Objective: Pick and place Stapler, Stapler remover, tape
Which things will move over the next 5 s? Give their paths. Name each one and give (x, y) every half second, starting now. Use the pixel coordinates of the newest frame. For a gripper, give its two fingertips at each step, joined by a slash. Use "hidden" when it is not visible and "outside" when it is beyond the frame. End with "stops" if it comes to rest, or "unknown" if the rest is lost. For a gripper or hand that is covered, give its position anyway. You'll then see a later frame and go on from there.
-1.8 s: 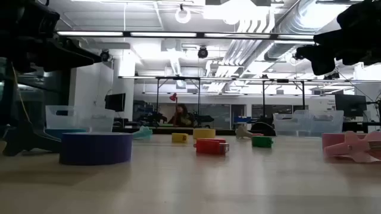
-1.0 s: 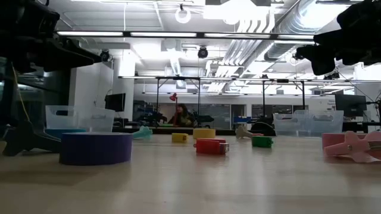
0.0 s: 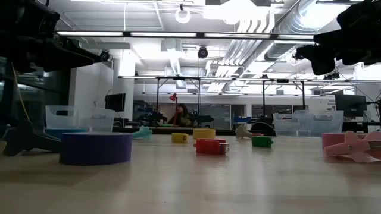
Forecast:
robot's right gripper: (313, 41)/(297, 51) (313, 41)/(297, 51) (313, 41)/(297, 51) (313, 41)/(297, 52) (301, 48)/(292, 57) (301, 48)/(292, 57) (305, 49)/(297, 65) (289, 59)/(289, 77) (284, 85)/(294, 99) (315, 110)/(336, 116) (335, 123)/(360, 126)

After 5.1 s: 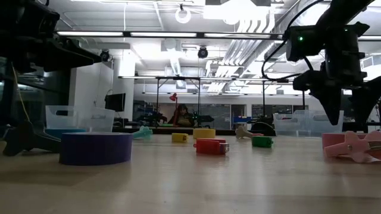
blue tape roll: hidden hidden hidden hidden hidden (344, 126) (300, 103) (303, 100) (305, 110) (302, 123) (299, 133)
robot's right gripper: (338, 125)/(363, 127) (346, 137)/(372, 136) (353, 139)/(366, 139) (355, 139)/(361, 139) (353, 145)/(362, 144) (324, 130)/(327, 131) (280, 101)/(283, 101) (294, 99)/(297, 98) (297, 114)/(301, 113) (295, 120)/(303, 118) (290, 114)/(300, 113)

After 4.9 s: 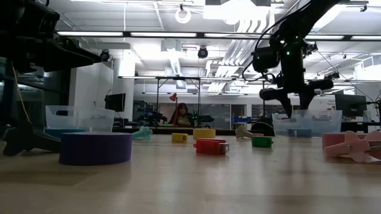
pink tape roll: (348, 145) (348, 145) (348, 145) (348, 145) (348, 145) (348, 145) (346, 144) (335, 137) (294, 114) (267, 94) (281, 99)
robot's right gripper: (292, 117)/(303, 115) (278, 107)/(288, 108) (303, 105)/(316, 106) (338, 116)/(353, 113) (365, 134)/outside (355, 137)/(372, 134) (360, 153)/(379, 151) (344, 145)/(347, 145) (275, 122)/(278, 123) (273, 96)/(276, 96) (291, 100)/(294, 100)

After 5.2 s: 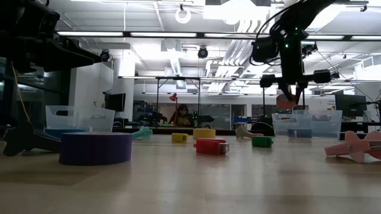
pink tape roll: (286, 102) (287, 112) (289, 125) (291, 131) stops
yellow tape roll: (204, 134) (204, 134) (204, 134) (204, 134) (204, 134) (204, 134) (204, 134) (204, 134) (204, 134) (204, 134) (214, 129)
robot's right gripper: (295, 104)/(298, 104) (297, 113)/(300, 113) (293, 119)/(300, 119) (289, 116)/(298, 116) (260, 109)/(269, 110) (229, 104)/(235, 105) (202, 111)/(203, 111) (202, 124)/(202, 122) (207, 126)/(205, 124) (207, 134)/(206, 131) (208, 136)/(207, 134)

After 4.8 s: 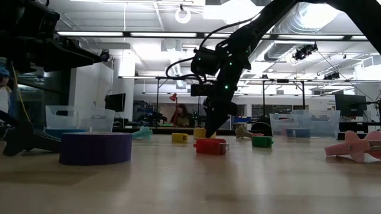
yellow tape roll: (205, 133) (229, 124) (253, 114) (274, 107) (283, 112) (286, 119) (287, 125) stops
robot's right gripper: (208, 136)/(206, 134) (209, 133)/(209, 132) (248, 109)/(249, 109) (268, 107)/(270, 107) (277, 113)/(279, 113) (281, 115)/(285, 114) (279, 116)/(287, 115) (261, 111)/(269, 109) (245, 114)/(252, 112) (247, 136)/(255, 132) (249, 141)/(256, 139)

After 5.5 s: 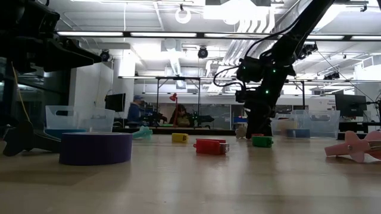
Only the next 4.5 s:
beige staple remover: (246, 133) (245, 133) (244, 131) (239, 113) (231, 78) (231, 62) (231, 56) (227, 50) (220, 46) (220, 46)
robot's left gripper: (101, 61)/(93, 64) (101, 61)/(93, 64) (101, 61)/(93, 64) (101, 61)/(93, 64) (101, 61)/(93, 64) (101, 61)/(93, 64) (101, 60)/(92, 62) (104, 47)/(97, 47) (142, 28)/(137, 33) (189, 20)/(187, 24)
robot's right gripper: (248, 139)/(253, 138) (243, 139)/(247, 138) (243, 139)/(246, 138) (237, 121)/(238, 121) (229, 76)/(228, 76) (229, 67)/(228, 67) (230, 62)/(230, 63) (222, 53)/(223, 54) (217, 51)/(218, 52) (217, 51)/(217, 51)

